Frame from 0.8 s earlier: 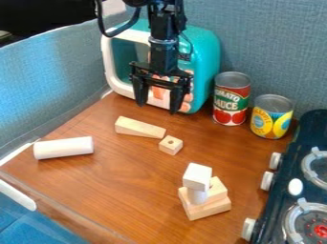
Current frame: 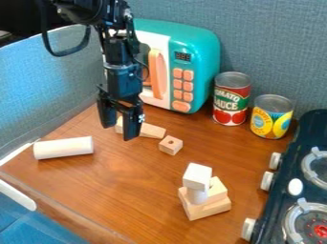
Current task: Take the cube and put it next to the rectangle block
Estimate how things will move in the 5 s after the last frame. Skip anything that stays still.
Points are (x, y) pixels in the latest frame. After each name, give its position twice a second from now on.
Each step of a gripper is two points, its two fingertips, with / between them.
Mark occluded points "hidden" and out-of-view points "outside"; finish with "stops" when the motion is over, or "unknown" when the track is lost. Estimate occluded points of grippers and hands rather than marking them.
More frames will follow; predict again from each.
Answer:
pale solid wooden cube: (197, 177) (197, 177) (197, 177) (197, 177) (197, 177) (197, 178) (197, 180) (197, 177) (185, 161) (165, 147) (144, 133)
black robot gripper: (108, 126)/(130, 139) (100, 120)/(109, 135) (105, 124)/(109, 142) (134, 130)/(133, 150) (160, 137)/(157, 158) (180, 154)/(173, 179) (192, 170)/(183, 195) (195, 170)/(190, 188) (182, 155)/(186, 169) (157, 145)/(169, 155) (132, 134)/(152, 141)

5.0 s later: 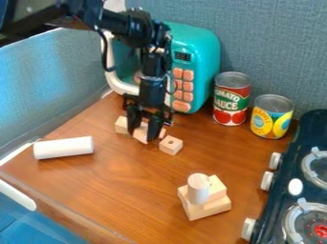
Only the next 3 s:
pale solid wooden cube: (144, 133) (137, 137) (131, 140) (125, 146) (121, 152) stops
black robot gripper: (132, 134)/(152, 141) (126, 138)/(145, 144) (119, 141)/(139, 147) (113, 146)/(131, 155) (106, 144)/(125, 154) (97, 128)/(120, 139) (88, 113)/(114, 124)

